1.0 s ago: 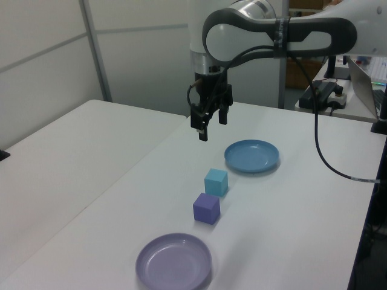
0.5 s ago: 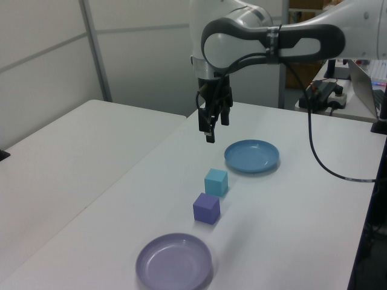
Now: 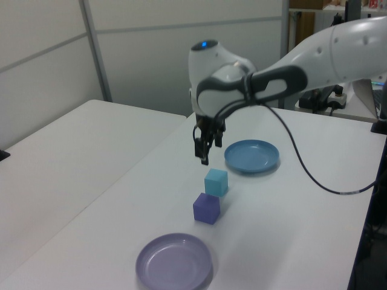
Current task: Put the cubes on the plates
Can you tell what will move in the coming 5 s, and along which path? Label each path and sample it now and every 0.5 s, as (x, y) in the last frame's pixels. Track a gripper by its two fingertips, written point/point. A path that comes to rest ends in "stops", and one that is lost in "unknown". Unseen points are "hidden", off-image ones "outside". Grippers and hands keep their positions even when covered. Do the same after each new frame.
light blue cube: (216, 182) (216, 182) (217, 181) (226, 158) (252, 148) (257, 150) stops
purple cube: (207, 208) (207, 208) (207, 208) (207, 208) (207, 208) (207, 208) (207, 208) (207, 208) (207, 208) (207, 209) (189, 213)
gripper: (219, 149)/(206, 165) (220, 164)/(209, 182) (224, 176)/(215, 192) (228, 157)/(220, 168) (265, 143)/(257, 153) (263, 141)/(252, 155) (237, 141)/(223, 154) (222, 180)/(208, 197) (218, 198)/(205, 217) (216, 205)/(206, 219) (200, 209)/(190, 223)

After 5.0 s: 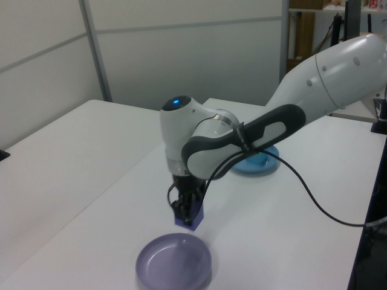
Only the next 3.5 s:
purple cube: (189, 213) (179, 238) (174, 248) stops
gripper: (200, 209)/(190, 223) (186, 234)/(176, 250) (182, 232)/(169, 255) (198, 180)/(180, 203) (227, 135)/(208, 151) (228, 132)/(211, 149) (227, 138)/(209, 154) (227, 137)/(208, 152)

